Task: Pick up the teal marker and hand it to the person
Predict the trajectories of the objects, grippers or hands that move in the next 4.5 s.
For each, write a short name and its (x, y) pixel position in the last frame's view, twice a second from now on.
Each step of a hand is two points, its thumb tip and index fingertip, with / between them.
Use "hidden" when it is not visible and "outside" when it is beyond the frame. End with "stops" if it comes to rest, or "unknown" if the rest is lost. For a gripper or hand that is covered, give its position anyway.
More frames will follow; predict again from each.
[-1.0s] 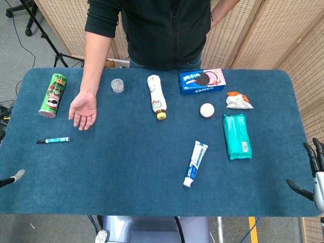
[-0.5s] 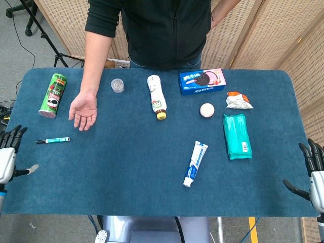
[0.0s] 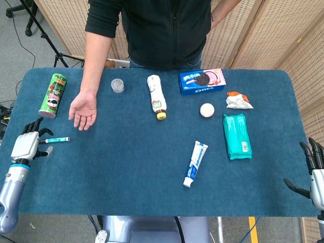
teal marker: (53, 140) (53, 140) (53, 141) (52, 143) (52, 136) (52, 116) (68, 114) (72, 115) (75, 116) (76, 116)
left robot hand: (52, 147)/(53, 135) (55, 145)/(56, 135) (58, 145)/(60, 136) (58, 146)/(59, 140) (59, 140)/(60, 135) (59, 120)/(59, 114) (75, 117)/(75, 111) (79, 118)/(78, 112) (82, 118)/(79, 103) (87, 117)/(70, 84)
right robot hand: (284, 179)/(301, 143) (282, 180)/(298, 143) (282, 179)/(297, 142) (282, 179)/(297, 142) (284, 179)/(301, 142) (287, 179)/(306, 142) (289, 178)/(309, 141) stops

